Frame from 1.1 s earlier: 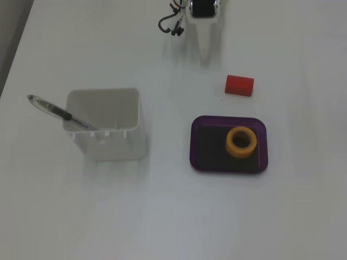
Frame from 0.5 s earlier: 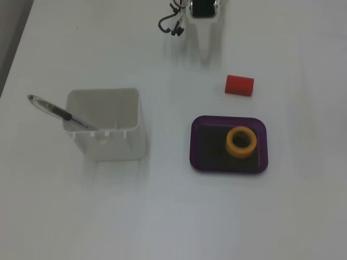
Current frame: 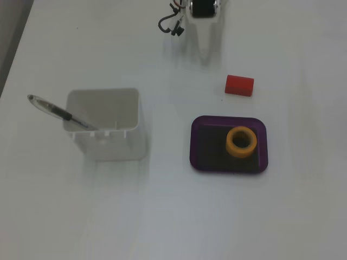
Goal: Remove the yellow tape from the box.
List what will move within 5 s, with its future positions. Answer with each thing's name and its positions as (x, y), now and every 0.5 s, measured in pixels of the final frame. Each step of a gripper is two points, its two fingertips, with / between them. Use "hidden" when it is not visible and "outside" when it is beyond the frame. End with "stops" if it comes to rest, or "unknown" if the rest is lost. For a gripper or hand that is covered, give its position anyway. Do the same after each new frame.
white robot gripper: (204, 61)/(204, 57) (204, 61)/(204, 57) (204, 61)/(204, 57) (199, 47)/(199, 45) (191, 36)/(192, 33) (228, 111)/(227, 102) (231, 143)/(231, 120) (237, 144)/(236, 122) (243, 141)/(241, 120) (256, 139)/(251, 119) (253, 139)/(249, 122)

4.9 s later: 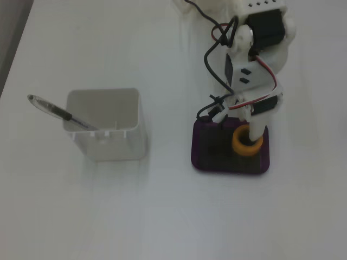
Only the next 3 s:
yellow tape roll: (248, 140) (247, 138) (243, 116) (226, 84) (206, 82) (203, 83) (203, 83)
white robot gripper: (254, 140)/(250, 121) (247, 133)/(247, 123) (241, 111)/(241, 103) (224, 79)/(224, 72) (206, 76)/(206, 69) (204, 80)/(203, 68) (205, 37)/(205, 25)

